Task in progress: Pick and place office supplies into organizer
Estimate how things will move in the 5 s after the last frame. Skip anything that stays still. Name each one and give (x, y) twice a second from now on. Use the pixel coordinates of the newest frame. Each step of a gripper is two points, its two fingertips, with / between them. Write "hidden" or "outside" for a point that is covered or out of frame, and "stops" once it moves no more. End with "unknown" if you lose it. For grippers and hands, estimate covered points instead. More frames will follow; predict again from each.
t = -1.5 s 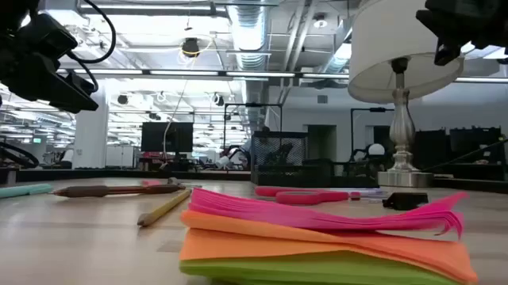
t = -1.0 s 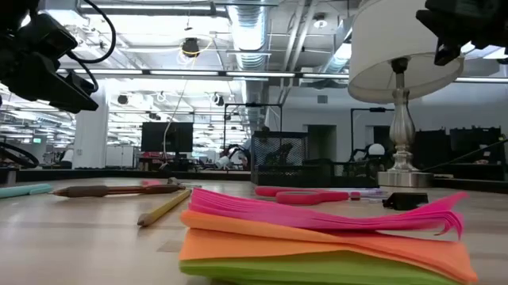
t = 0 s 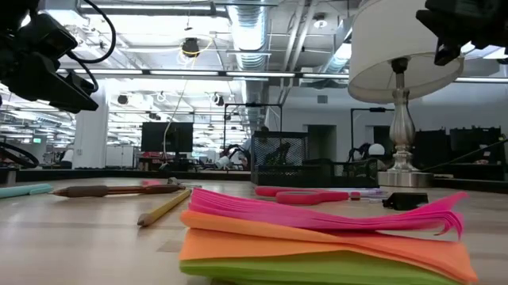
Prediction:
robot's left gripper: (96, 108)/(86, 104) (96, 108)/(86, 104) (96, 108)/(86, 104) (96, 108)/(86, 104) (96, 108)/(86, 104) (96, 108)/(86, 104) (101, 102)/(92, 98) (126, 69)/(124, 61) (126, 69)/(124, 61) (125, 75)/(123, 68) (124, 76)/(123, 66)

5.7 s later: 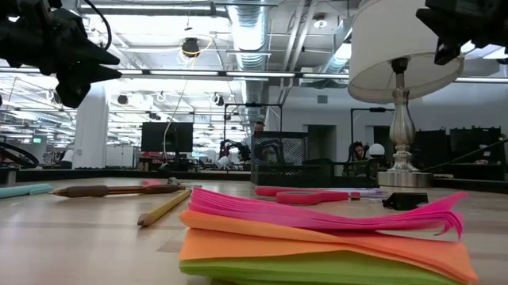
clear purple pen: (349, 192) (349, 192) (349, 192) (349, 192) (349, 192) (349, 192) (346, 192) (343, 191) (335, 188) (325, 124) (314, 42)
robot's left gripper: (122, 75)/(120, 64) (122, 81)/(122, 72) (124, 86)/(124, 78) (124, 85)/(124, 77) (122, 92)/(122, 84) (122, 92)/(122, 84) (122, 92)/(122, 84) (120, 95)/(121, 87) stops
robot's right gripper: (427, 0)/(419, 9) outside outside (359, 34)/(353, 37) (324, 102)/(319, 103) (324, 175)/(317, 176) (325, 210)/(318, 208) (315, 210)/(309, 209) (305, 193)/(303, 194) (292, 101)/(290, 104) (289, 19)/(289, 21)

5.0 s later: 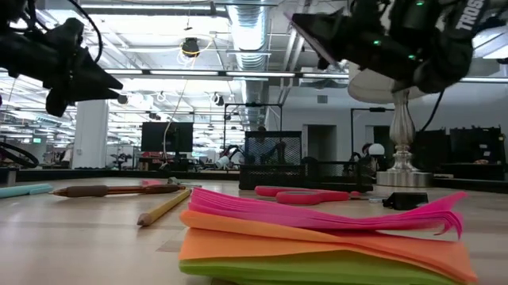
clear purple pen: (314, 42) (256, 62) (248, 42) (248, 40) (253, 37) (254, 40) (254, 44) (260, 68) (270, 97) (268, 99) (277, 91)
robot's left gripper: (120, 96)/(124, 88) (136, 36)/(135, 26) (178, 19)/(178, 10) (249, 51)/(253, 45) (259, 56)/(264, 50) (262, 54)/(266, 49) (261, 51)/(265, 45) (253, 61)/(258, 56) (254, 56)/(259, 51) (255, 59)/(260, 54) (249, 40)/(254, 35)
robot's right gripper: (289, 19)/(289, 21) (236, 36)/(236, 37) (231, 19)/(230, 20) (232, 15)/(232, 17) (239, 12)/(238, 13) (240, 16)/(239, 18) (240, 18)/(239, 19) (245, 50)/(244, 52) (248, 80)/(248, 82) (247, 80)/(247, 82) (257, 73)/(257, 74)

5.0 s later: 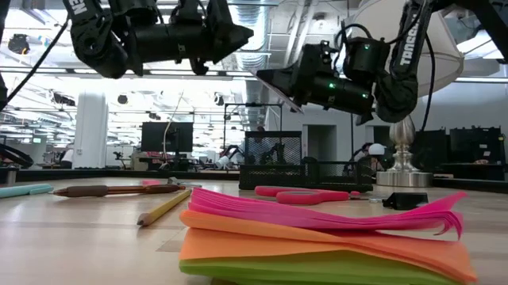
clear purple pen: (277, 91) (253, 82) (258, 86) (272, 94) (286, 102) hidden hidden hidden hidden hidden hidden
white lampshade: (406, 48) (406, 48) (404, 61) (402, 78) (400, 95) stops
robot's left gripper: (249, 40)/(254, 35) (256, 43)/(259, 37) (255, 58)/(259, 53) (289, 95)/(293, 91) (291, 102)/(297, 97) (283, 98)/(288, 95) (268, 91)/(273, 88) (242, 63)/(245, 57) (141, 47)/(145, 43) (131, 115)/(135, 109) (138, 176)/(141, 174)
robot's right gripper: (257, 73)/(257, 74) (251, 48)/(251, 49) (255, 50)/(255, 51) (257, 59)/(257, 60) (269, 72)/(269, 72) (262, 60)/(262, 60) (253, 49)/(253, 49) (246, 35)/(246, 36) (318, 26)/(317, 28) (328, 64)/(327, 68) (304, 83)/(303, 86)

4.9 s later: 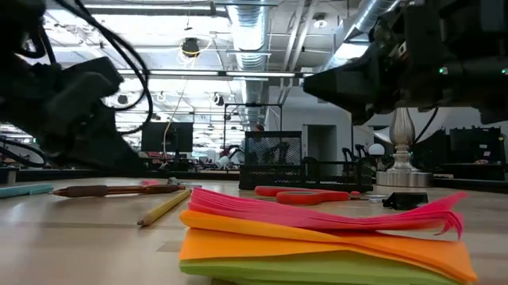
brown pen: (118, 191) (118, 191) (119, 191) (120, 190) (175, 133) (244, 61) (241, 77) (249, 123) (257, 136) (265, 149) (268, 154)
yellow pencil: (164, 208) (164, 208) (164, 208) (164, 208) (164, 208) (164, 208) (164, 208) (164, 208) (159, 208) (154, 208) (149, 208)
robot's left gripper: (140, 177)/(144, 175) (105, 177)/(106, 177) (95, 192)/(96, 192) (101, 204)/(104, 205) (145, 154)/(145, 154) (233, 58)/(233, 58) (231, 72)/(230, 73) (242, 111)/(240, 112) (253, 121)/(247, 124) (268, 101)/(258, 110) (272, 19)/(273, 25)
robot's right gripper: (305, 84)/(305, 87) (299, 86)/(297, 88) (297, 87)/(296, 90) (297, 87)/(296, 90) (327, 85)/(322, 90) (349, 107)/(342, 110) (370, 180)/(364, 183) (367, 184)/(361, 186) (372, 197)/(367, 198) (372, 197)/(367, 198) (377, 196)/(371, 198)

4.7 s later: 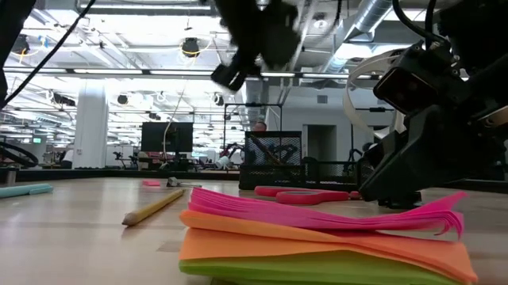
brown pen: (268, 154) (268, 154) (268, 154) (276, 154) (280, 154) stops
black mesh organizer: (298, 164) (298, 164) (298, 164) (306, 164) (310, 164) (310, 164) (314, 164) (319, 163) stops
black binder clip: (400, 200) hidden hidden hidden hidden hidden hidden hidden hidden hidden (384, 201)
robot's left gripper: (272, 64)/(265, 74) (252, 51)/(254, 53) (260, 127)/(260, 127) (267, 169)/(266, 170) (273, 164)/(273, 164) (285, 145)/(285, 143) (273, 157)/(271, 154) (276, 168)/(274, 168) (281, 161)/(280, 161) (262, 160)/(259, 163) (280, 122)/(280, 122)
robot's right gripper: (372, 196)/(367, 198) (392, 201)/(385, 203) (385, 202)/(380, 203) (381, 208)/(377, 208) (382, 208)/(377, 209) (382, 209)/(377, 209) (397, 211)/(391, 211) (397, 211)/(391, 211) (397, 211)/(391, 211) (384, 208)/(380, 208) (359, 205)/(356, 205)

